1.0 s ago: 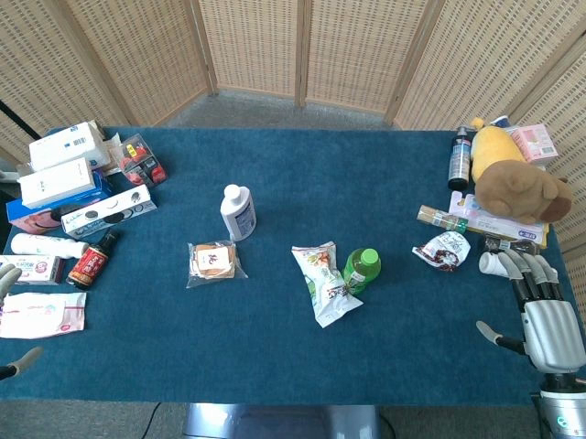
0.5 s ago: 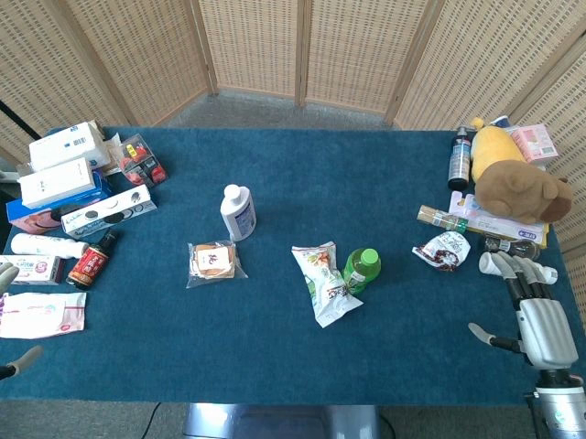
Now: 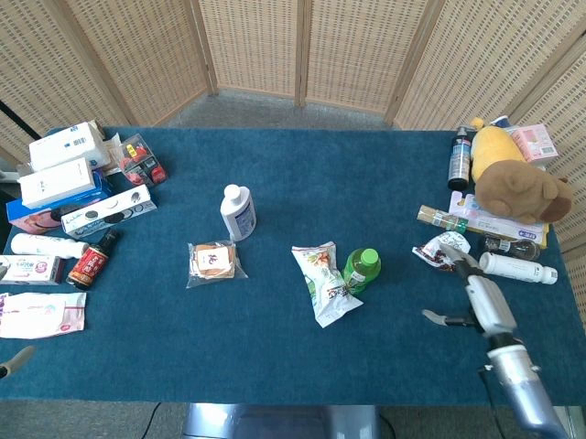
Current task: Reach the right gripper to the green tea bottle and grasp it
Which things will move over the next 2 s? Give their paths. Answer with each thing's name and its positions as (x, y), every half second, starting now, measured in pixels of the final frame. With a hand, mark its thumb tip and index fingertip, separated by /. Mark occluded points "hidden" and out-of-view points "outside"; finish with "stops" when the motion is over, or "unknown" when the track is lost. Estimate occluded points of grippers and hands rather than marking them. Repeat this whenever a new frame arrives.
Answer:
right robot hand: (423, 312)/(441, 245) (380, 298)/(397, 236) (349, 290)/(367, 231) (348, 284)/(366, 245) (342, 270)/(356, 235)

